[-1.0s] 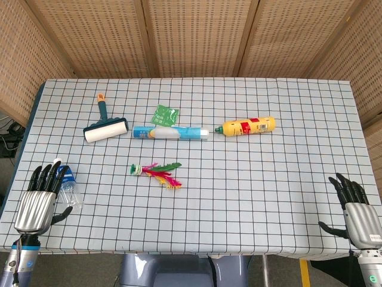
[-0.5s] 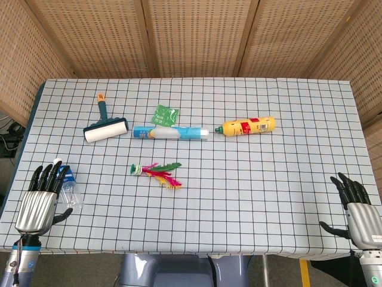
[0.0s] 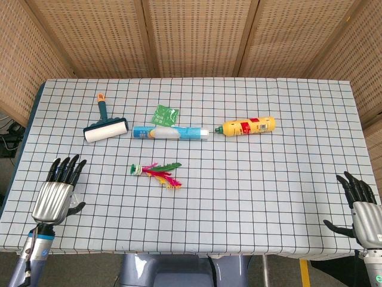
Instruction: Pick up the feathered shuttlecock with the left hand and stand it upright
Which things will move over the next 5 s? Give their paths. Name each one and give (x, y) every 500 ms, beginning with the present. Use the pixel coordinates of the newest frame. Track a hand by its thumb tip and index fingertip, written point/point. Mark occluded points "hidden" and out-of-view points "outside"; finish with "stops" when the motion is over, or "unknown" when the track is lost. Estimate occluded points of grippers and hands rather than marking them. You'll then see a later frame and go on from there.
colorful feathered shuttlecock: (156, 174) (156, 174) (156, 174) (156, 174) (156, 174) (156, 174) (156, 174) (156, 173) (153, 170) (146, 164) (135, 158)
left robot hand: (85, 203)/(85, 161) (128, 191)/(140, 154) (163, 190)/(177, 160) (175, 187)/(185, 165) (177, 183)/(183, 169) (180, 182)/(185, 172) (177, 179)/(181, 172) (176, 178)/(180, 171) (172, 173)/(177, 166) (159, 161)/(164, 154) (138, 149)/(142, 142)
right robot hand: (324, 221)/(337, 175) (325, 221)/(338, 175) (329, 219)/(343, 174) (330, 218)/(345, 174) (329, 218)/(344, 174) (329, 218)/(345, 174) (328, 218)/(344, 174) (328, 219)/(343, 174) (328, 219)/(342, 174) (327, 219)/(342, 174) (325, 220)/(339, 175)

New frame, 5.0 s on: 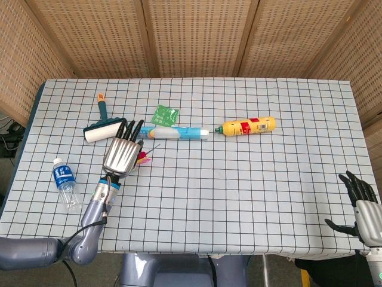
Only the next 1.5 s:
colorful feathered shuttlecock: (135, 158) (144, 160) (138, 160) (133, 163)
left robot hand: (138, 149)/(142, 142) (135, 147)/(136, 141) (133, 149)/(134, 143) (107, 170)/(110, 132)

